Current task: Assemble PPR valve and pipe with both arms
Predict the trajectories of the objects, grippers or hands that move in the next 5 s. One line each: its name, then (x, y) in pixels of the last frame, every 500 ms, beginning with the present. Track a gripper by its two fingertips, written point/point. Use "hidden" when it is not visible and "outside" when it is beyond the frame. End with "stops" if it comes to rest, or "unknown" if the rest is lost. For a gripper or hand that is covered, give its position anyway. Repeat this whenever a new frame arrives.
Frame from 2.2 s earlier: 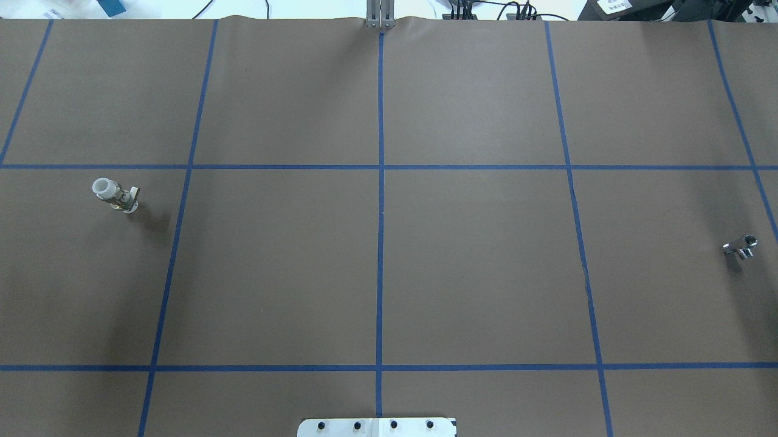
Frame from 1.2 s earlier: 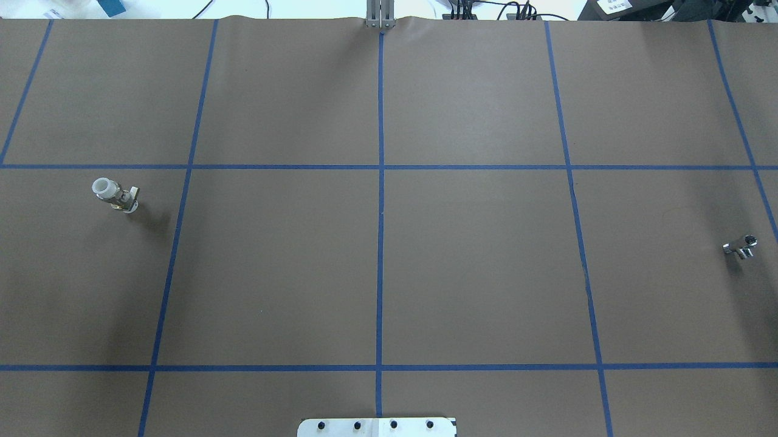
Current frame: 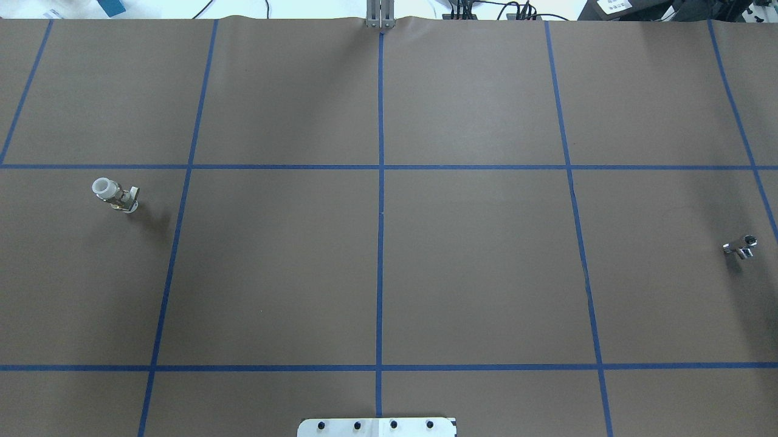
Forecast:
robot's left gripper: outside outside/(19, 175) (30, 168)/(82, 174) (61, 183)/(111, 188) (67, 183)/(117, 188) (74, 180)/(122, 186) (75, 181)/(122, 186) (78, 181)/(124, 186) (84, 185)/(126, 190) (89, 190)/(127, 195) (91, 193)/(123, 197)

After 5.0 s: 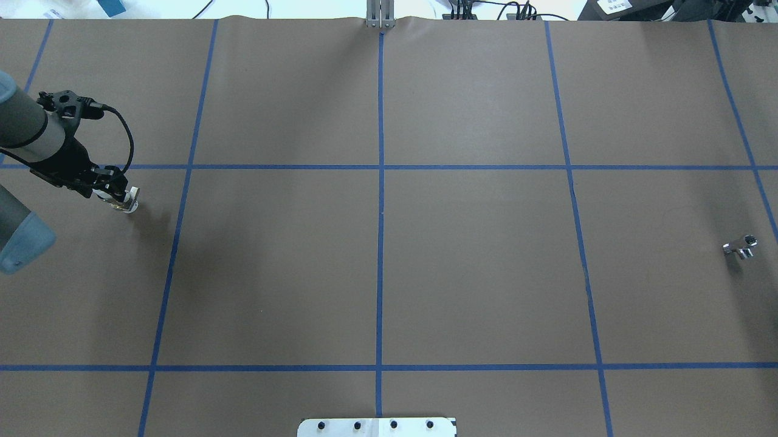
white PPR valve: (115, 195) (116, 195) (120, 194) (152, 184) (208, 184) (322, 201) (377, 199) (384, 203) stops
robot's left gripper: (91, 193)/(123, 197) (92, 194)/(123, 198) (97, 194)/(123, 197) (105, 190)/(127, 192) (193, 180)/(217, 180) (316, 207)/(340, 205) (364, 197)/(386, 196) (368, 202)/(391, 201) (370, 204)/(392, 203) (370, 206)/(392, 205) (361, 206)/(400, 206)

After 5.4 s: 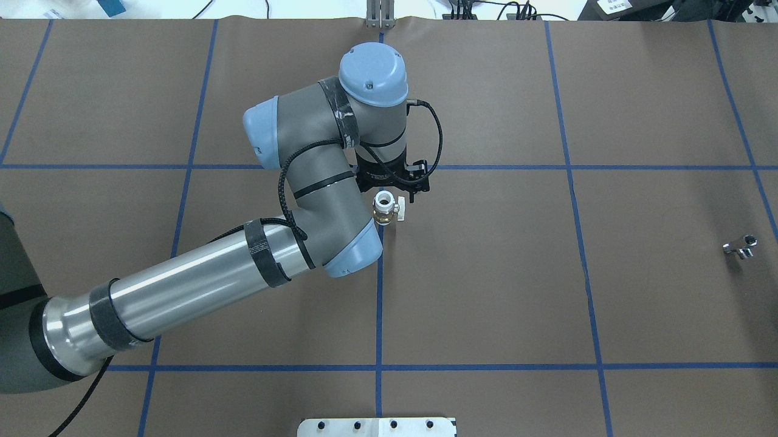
robot's left gripper: (361, 197)/(407, 196) (307, 172)/(358, 169) (205, 144)/(257, 144) (165, 139)/(218, 140) (163, 141)/(216, 142) (164, 144)/(217, 145) stops
robot's right gripper: outside outside outside (758, 201)/outside (751, 211)/outside (739, 221)/outside (726, 236)/(769, 233) (723, 244)/(764, 240) (722, 249)/(756, 244) (727, 249)/(753, 245) (732, 249)/(752, 246)

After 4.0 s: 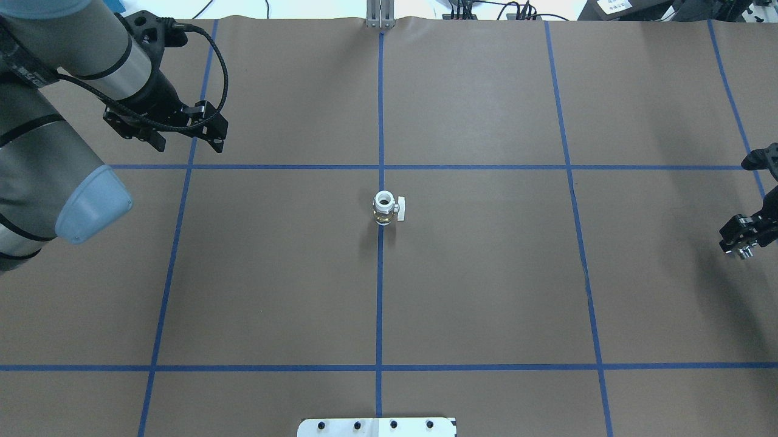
chrome pipe fitting: (740, 248) (741, 248) (741, 248) (741, 247) (740, 244) (739, 240) (710, 191) (647, 129) (540, 126) (446, 136) (406, 168)
robot's left gripper: (166, 146)/(219, 147) (166, 146)/(219, 147) (166, 146)/(219, 148) (166, 147)/(219, 148) (167, 147)/(219, 148) (166, 147)/(219, 148) (166, 147)/(219, 148) (156, 149)/(208, 153) (122, 149)/(171, 159) (107, 149)/(157, 161) (104, 152)/(153, 163)
robot's right gripper: (722, 249)/(756, 244) (728, 249)/(753, 245) (733, 249)/(751, 246) (734, 250)/(750, 247) (731, 249)/(744, 247) (732, 236)/(745, 236) (717, 178)/(732, 180) (646, 122)/(662, 127) (518, 118)/(533, 125) (437, 134)/(451, 142) (399, 164)/(412, 172)

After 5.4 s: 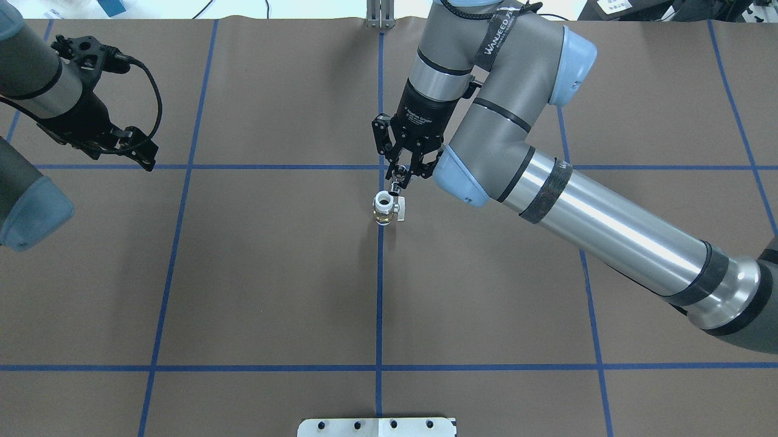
chrome pipe fitting: (396, 182) (390, 191) (383, 187) (382, 187) (384, 190) (385, 193) stops
robot's right gripper: (390, 178)/(403, 185) (384, 186)/(398, 193) (374, 181)/(387, 188) (374, 182)/(387, 188) (375, 187)/(388, 193) (376, 191)/(389, 197) (379, 192)/(392, 199) stops

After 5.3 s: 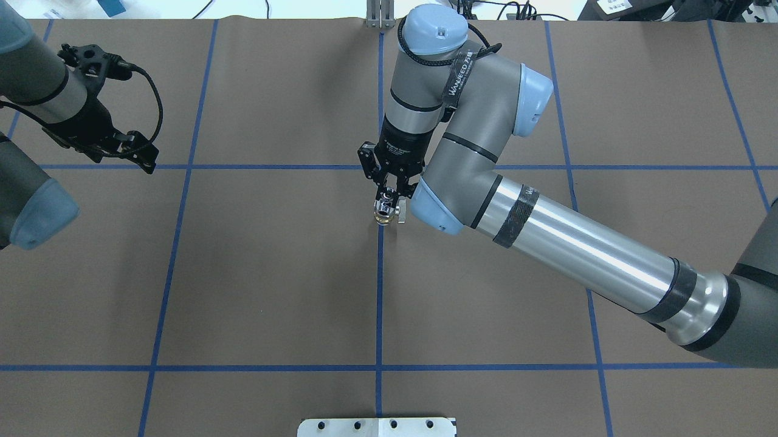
robot's left gripper: (103, 158)/(151, 168) (103, 158)/(151, 168) (103, 157)/(151, 168) (93, 145)/(141, 157) (26, 116)/(72, 135) outside/(15, 138) outside outside outside stops
robot's right gripper: (380, 198)/(393, 204) (372, 191)/(405, 207) (365, 183)/(408, 203) (367, 122)/(415, 149) (504, 64)/(555, 87) (689, 106)/(740, 104) outside outside outside outside outside

